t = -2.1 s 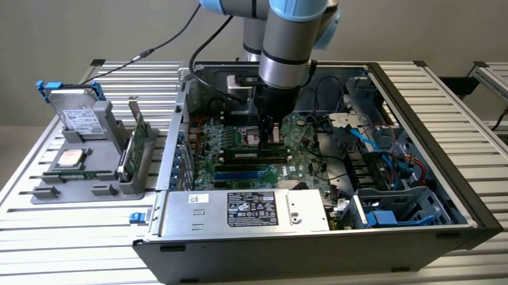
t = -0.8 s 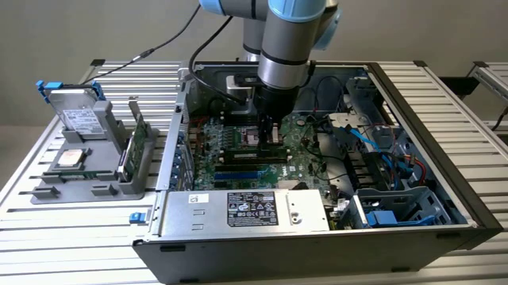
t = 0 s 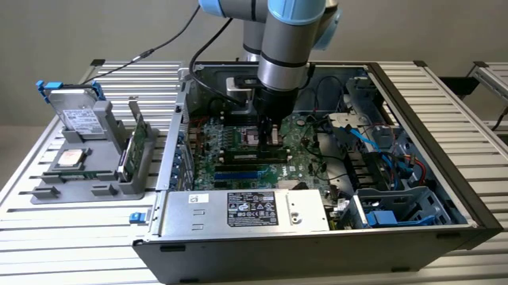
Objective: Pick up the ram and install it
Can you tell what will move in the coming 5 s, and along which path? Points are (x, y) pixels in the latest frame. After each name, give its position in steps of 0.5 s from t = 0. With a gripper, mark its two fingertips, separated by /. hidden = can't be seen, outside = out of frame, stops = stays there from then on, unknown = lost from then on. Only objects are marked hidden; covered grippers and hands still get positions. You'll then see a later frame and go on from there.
gripper: (261, 154)/(262, 155) (261, 151)/(262, 158) (260, 144)/(263, 156) (258, 139)/(261, 151) (258, 142)/(260, 149) (259, 145)/(259, 146) stops

